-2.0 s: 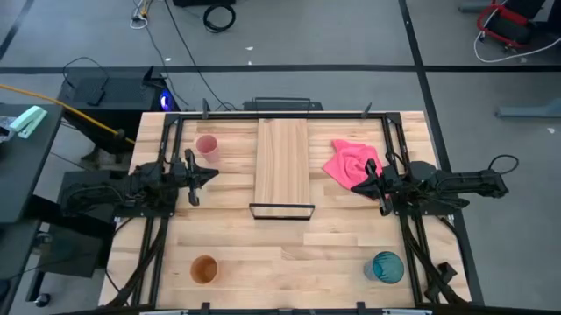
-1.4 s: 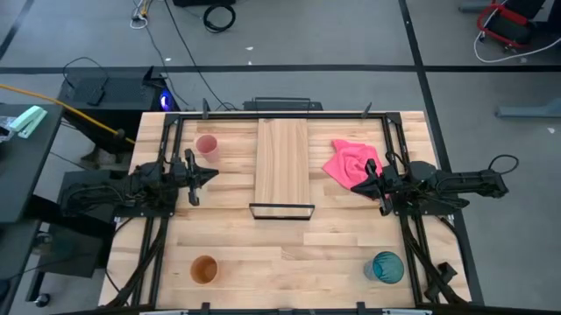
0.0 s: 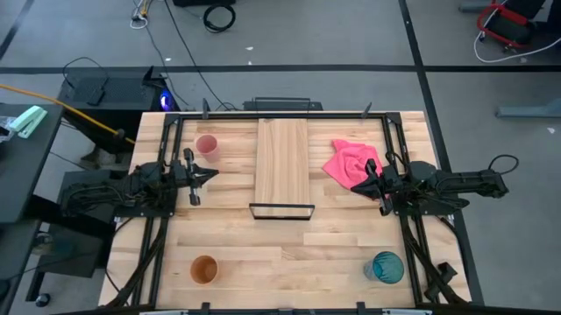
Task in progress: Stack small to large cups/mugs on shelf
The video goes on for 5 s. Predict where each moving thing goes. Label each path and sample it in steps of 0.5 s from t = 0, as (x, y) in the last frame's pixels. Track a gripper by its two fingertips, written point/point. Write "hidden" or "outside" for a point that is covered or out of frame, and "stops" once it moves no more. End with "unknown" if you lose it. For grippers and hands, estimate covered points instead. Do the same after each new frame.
robot's left gripper: (218, 171)/(219, 172) (202, 157)/(201, 158) (197, 152)/(197, 153) (189, 148)/(188, 149) (189, 148)/(188, 149) (193, 150)/(192, 151) (198, 151)/(197, 153) stops
robot's right gripper: (351, 189)/(350, 188) (363, 178)/(362, 177) (421, 148)/(421, 147) (409, 130)/(407, 128) (382, 181)/(382, 180) (391, 209)/(393, 207) (394, 241)/(397, 237) (398, 259)/(403, 253) (394, 260)/(400, 255) (393, 259)/(397, 255) (393, 253)/(393, 253)

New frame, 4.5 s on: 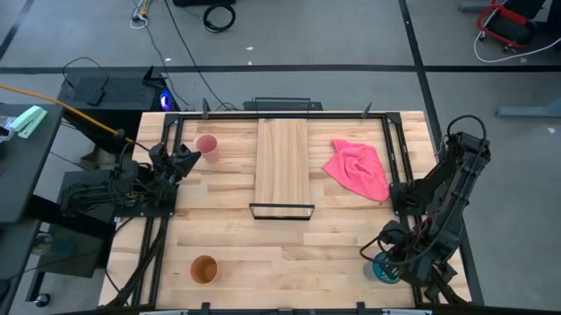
teal translucent cup: (385, 268) (381, 262) (373, 243) (362, 194) (345, 154) (324, 139) (300, 146) (290, 173) (290, 183) (289, 190) (288, 190)
robot's right gripper: (393, 259)/(397, 255) (393, 253)/(393, 253) (385, 234)/(385, 234) (377, 183)/(377, 183) (367, 144)/(367, 144) (336, 122)/(337, 122) (309, 135)/(309, 135) (296, 161)/(296, 160) (293, 170)/(293, 169) (291, 177)/(291, 177) (289, 176)/(289, 175)

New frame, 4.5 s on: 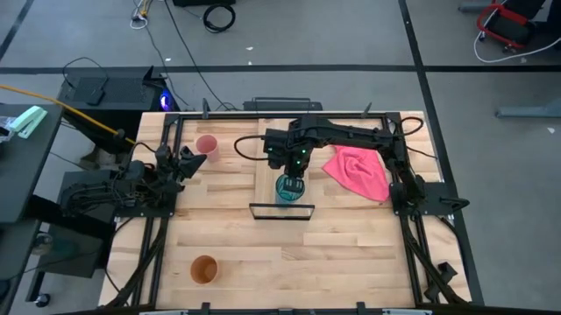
robot's left gripper: (207, 156)/(207, 157) (207, 156)/(207, 157) (207, 156)/(207, 157) (207, 156)/(207, 157) (207, 156)/(207, 157) (186, 154)/(185, 156) (160, 148)/(159, 149) (182, 155)/(182, 156) (190, 202)/(190, 203) (179, 253)/(181, 253) (185, 256)/(189, 258)
robot's right gripper: (291, 177)/(291, 177) (289, 176)/(289, 175) (288, 178)/(288, 177) (286, 179)/(287, 175) (287, 172)/(288, 167) (297, 153)/(298, 147) (305, 132)/(307, 127) (321, 151)/(323, 146) (333, 181)/(333, 175) (335, 188)/(335, 181) (333, 191)/(334, 184)

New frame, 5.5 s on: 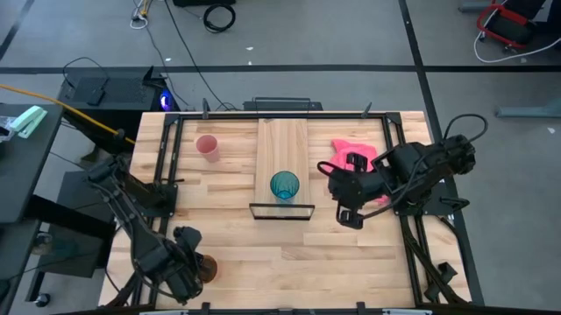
orange cup: (205, 270) (232, 283) (258, 290) (263, 288) (264, 285) (265, 281) (260, 276) (257, 272) (263, 267) (300, 244) (344, 241)
robot's left gripper: (189, 260)/(196, 263) (192, 265)/(199, 267) (214, 270)/(220, 273) (232, 279)/(236, 283) (237, 287)/(240, 289) (237, 284)/(241, 287) (241, 282)/(245, 285) (245, 282)/(248, 284) (245, 299)/(247, 301) stops
robot's right gripper: (334, 201)/(335, 194) (336, 205)/(336, 198) (336, 252)/(335, 246) (319, 285)/(318, 282) (299, 292)/(300, 290) (273, 292)/(275, 290) (268, 283)/(270, 282) (269, 278)/(269, 278) (274, 277)/(274, 277) (309, 253)/(309, 253) (356, 247)/(356, 247)

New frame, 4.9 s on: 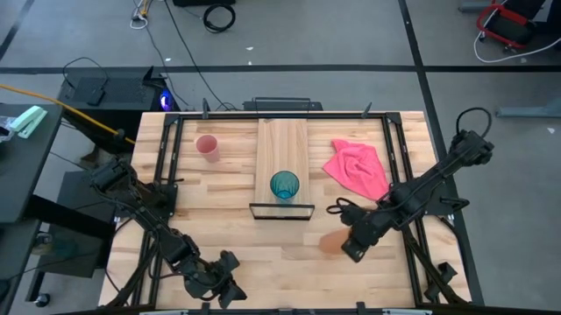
orange cup: (339, 242) (364, 234) (372, 233) (369, 234) (366, 233) stops
robot's left gripper: (246, 297)/(247, 299) (251, 290)/(252, 292) (256, 282)/(257, 284) (255, 282)/(257, 284) (255, 281)/(257, 283) (255, 281)/(257, 283) (253, 268)/(255, 269) (253, 245)/(253, 246) (225, 198)/(225, 198) stops
robot's right gripper: (350, 250)/(350, 250) (377, 241)/(377, 241) (373, 242)/(373, 242) (366, 245)/(367, 244) (363, 247)/(366, 242) (359, 232)/(363, 228) (369, 211)/(373, 208) (368, 219)/(372, 215) (370, 225)/(374, 221) stops

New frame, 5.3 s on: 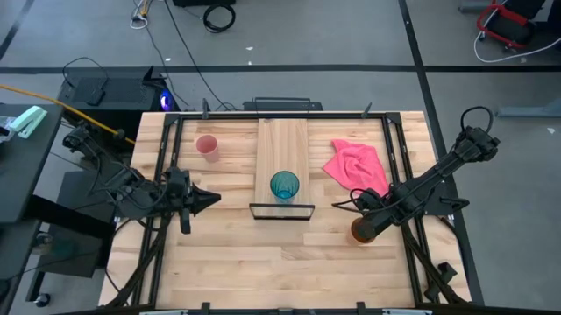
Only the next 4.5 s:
orange cup: (362, 231) (360, 216) (357, 200) (354, 180) (349, 143) (334, 117) (325, 108) (309, 126) (293, 143) (288, 147)
robot's left gripper: (221, 196)/(221, 197) (221, 196)/(221, 197) (221, 196)/(221, 197) (221, 192)/(221, 193) (219, 183)/(219, 184) (220, 163)/(220, 163) (222, 143)/(222, 143) (227, 133)/(228, 134) (237, 134)/(238, 135) (243, 134)/(243, 135)
robot's right gripper: (368, 225)/(371, 222) (367, 221)/(367, 221) (369, 207)/(370, 207) (364, 171)/(364, 171) (361, 135)/(361, 135) (342, 109)/(342, 109) (335, 96)/(335, 96) (311, 116)/(311, 116) (297, 134)/(297, 134) (293, 135)/(293, 135)

